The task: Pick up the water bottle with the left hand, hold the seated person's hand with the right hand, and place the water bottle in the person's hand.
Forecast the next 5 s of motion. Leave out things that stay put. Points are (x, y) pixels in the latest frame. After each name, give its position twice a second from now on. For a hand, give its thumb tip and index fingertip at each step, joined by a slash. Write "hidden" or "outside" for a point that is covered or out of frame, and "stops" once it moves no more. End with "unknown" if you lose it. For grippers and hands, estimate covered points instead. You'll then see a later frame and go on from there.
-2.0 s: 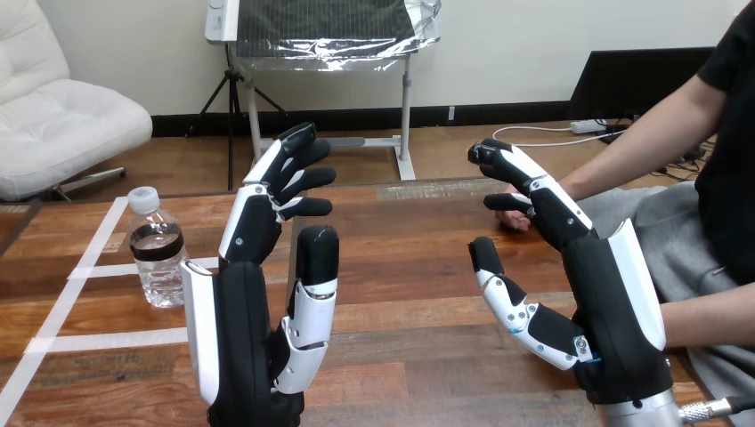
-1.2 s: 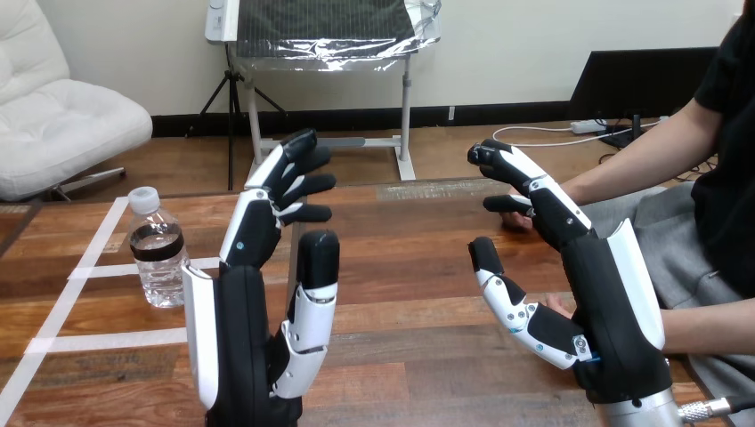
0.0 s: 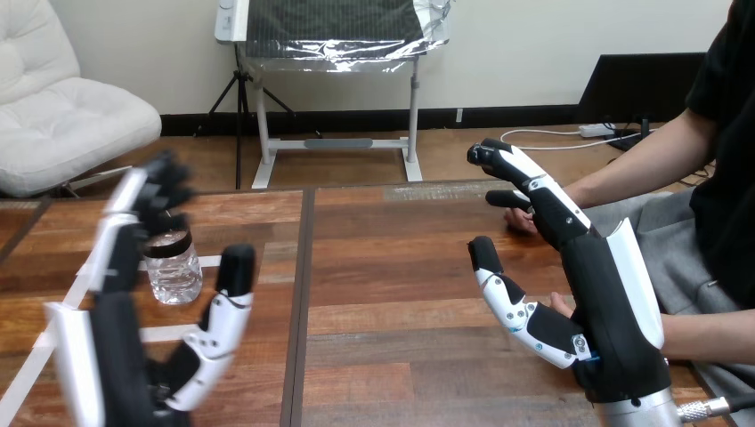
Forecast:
left robot hand: (239, 250)/(168, 156) (201, 219)/(45, 113) (185, 204)/(14, 96) (190, 202)/(41, 110) (195, 201)/(67, 124) (202, 198)/(92, 134) (215, 188)/(111, 129) (223, 182)/(124, 125) (223, 186)/(128, 133) (223, 197)/(131, 151) (224, 207)/(135, 168)
right robot hand: (479, 241)/(471, 153) (478, 241)/(470, 153) (477, 242)/(468, 153) (477, 241)/(468, 154) (477, 241)/(468, 154) (476, 241)/(467, 155) (476, 242)/(465, 156) (474, 241)/(464, 156) (473, 240)/(461, 157) (471, 242)/(457, 162) (471, 243)/(455, 166)

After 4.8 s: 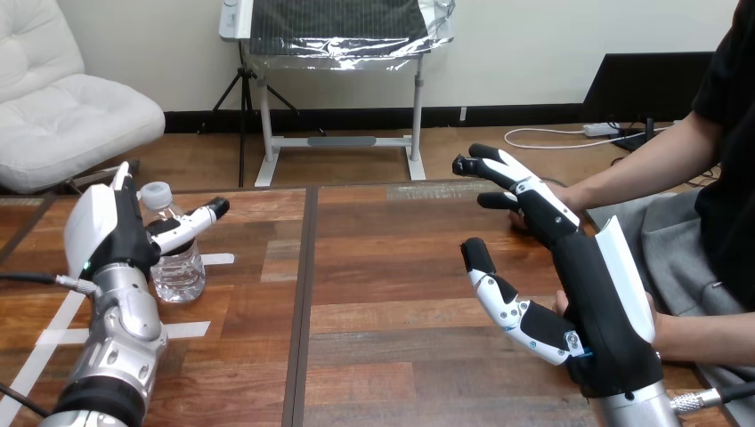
clear water bottle with black label: (171, 245) (171, 245) (171, 245) (171, 245) (175, 245) (188, 247) (196, 250) (198, 251) (202, 252) (205, 254) (214, 259)
left robot hand: (224, 203)/(133, 163) (224, 213)/(138, 177) (225, 224)/(140, 193) (226, 229)/(141, 201) (219, 223)/(149, 195) (216, 224)/(165, 197) (218, 228)/(176, 203) (221, 229)/(178, 204) (224, 230)/(182, 205) (227, 232)/(184, 207) (234, 240)/(192, 214)
right robot hand: (471, 243)/(455, 165) (471, 243)/(454, 168) (475, 242)/(455, 171) (478, 242)/(457, 175) (482, 241)/(460, 177) (484, 241)/(461, 179) (484, 241)/(461, 181) (481, 242)/(459, 183) stops

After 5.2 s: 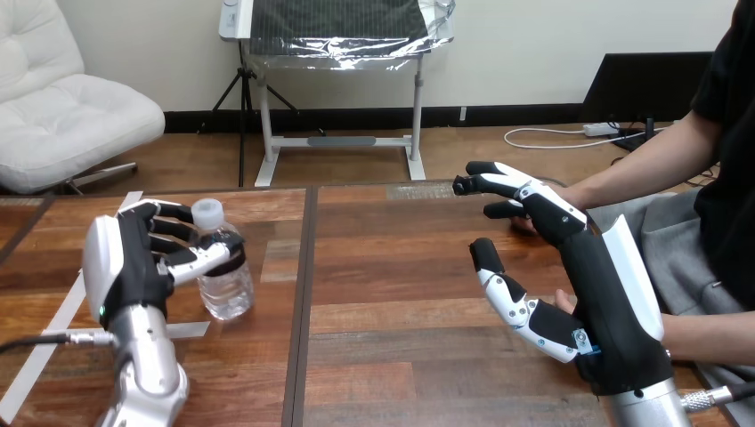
clear water bottle with black label: (219, 262) (230, 275) (240, 287) (249, 297) (252, 301) stops
left robot hand: (238, 244)/(197, 217) (248, 258)/(205, 230) (257, 273)/(213, 243) (266, 283)/(221, 252) (271, 286)/(226, 254) (274, 287)/(230, 254) (275, 287)/(232, 252) (277, 285)/(235, 251) stops

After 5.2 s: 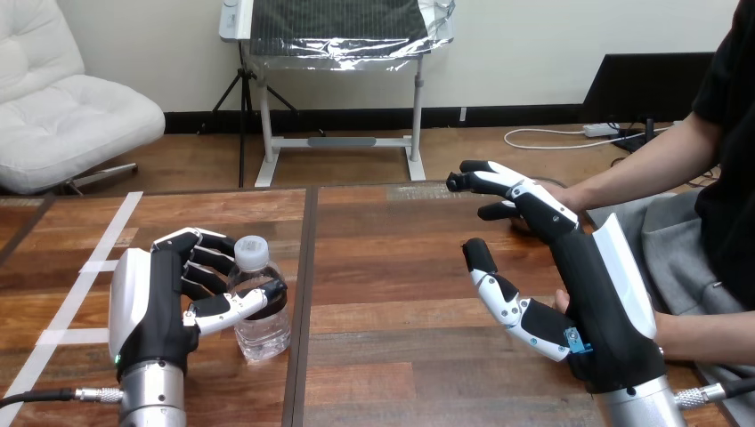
clear water bottle with black label: (258, 300) (258, 297) (254, 287) (251, 284) stops
left robot hand: (282, 285)/(239, 250) (281, 284)/(239, 245) (275, 285)/(230, 226) (277, 282)/(221, 218) (282, 282)/(219, 220) (281, 281)/(223, 221) (281, 281)/(226, 223) (285, 276)/(233, 217) (289, 274)/(241, 214) (293, 274)/(241, 215) (295, 278)/(242, 219)

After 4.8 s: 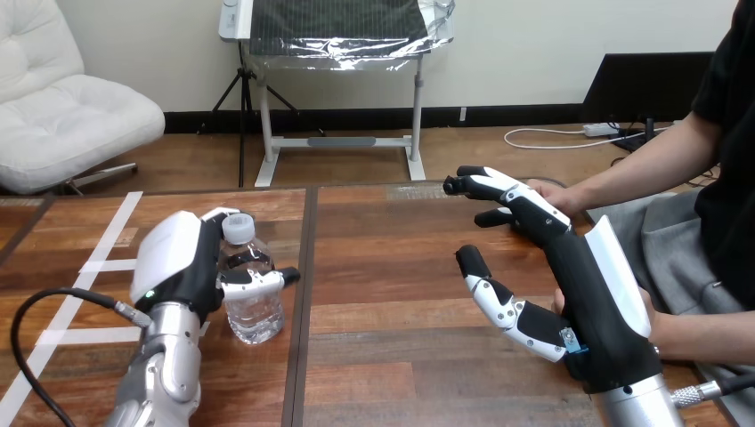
clear water bottle with black label: (249, 281) (248, 280) (247, 280) (245, 280) (248, 283) (254, 287) (263, 292) (278, 300) (293, 308) (306, 287) (313, 271)
left robot hand: (296, 274)/(242, 216) (292, 285)/(241, 224) (289, 297)/(241, 233) (286, 300)/(240, 236) (292, 301)/(246, 241) (300, 303)/(255, 247) (311, 307)/(266, 254) (328, 314)/(282, 263) (345, 322)/(299, 272) (360, 305)/(315, 250) (369, 289)/(326, 233)
right robot hand: (464, 250)/(446, 186) (463, 251)/(444, 191) (463, 252)/(443, 195) (464, 251)/(445, 195) (464, 252)/(446, 195) (464, 253)/(445, 196) (463, 256)/(445, 198) (460, 264)/(447, 200) (458, 271)/(448, 201) (473, 298)/(464, 211) (510, 316)/(499, 215)

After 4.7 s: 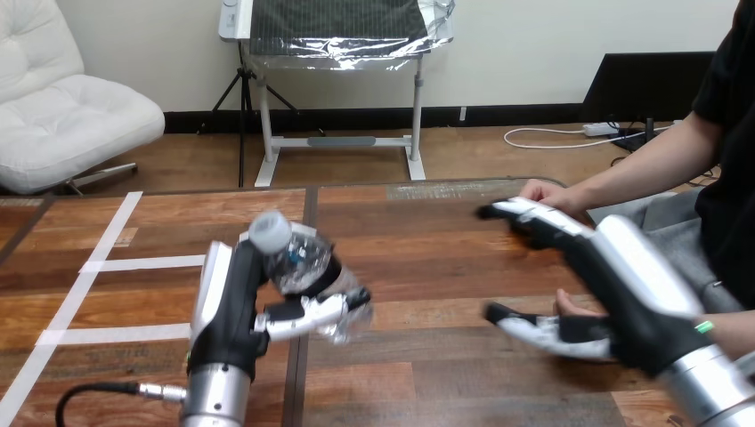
clear water bottle with black label: (311, 276) (314, 266) (317, 256) stops
left robot hand: (367, 294)/(322, 237) (371, 285)/(330, 230) (374, 277)/(338, 222) (377, 272)/(342, 218) (377, 272)/(342, 218) (377, 273)/(341, 218) stops
right robot hand: (487, 310)/(478, 212) (530, 321)/(517, 217) (573, 332)/(557, 221) (603, 345)/(584, 234) (618, 368)/(594, 260) (628, 384)/(604, 277) (636, 383)/(614, 281) (644, 382)/(624, 285) (650, 381)/(632, 287) (654, 380)/(639, 289) (658, 379)/(646, 291)
human hand (person's left) on the right: (580, 282)/(560, 291) (579, 281)/(559, 292) (579, 280)/(558, 292) (577, 281)/(556, 294) (575, 284)/(554, 295) (573, 285)/(554, 296) (570, 286)/(554, 297) (567, 287)/(553, 297) stops

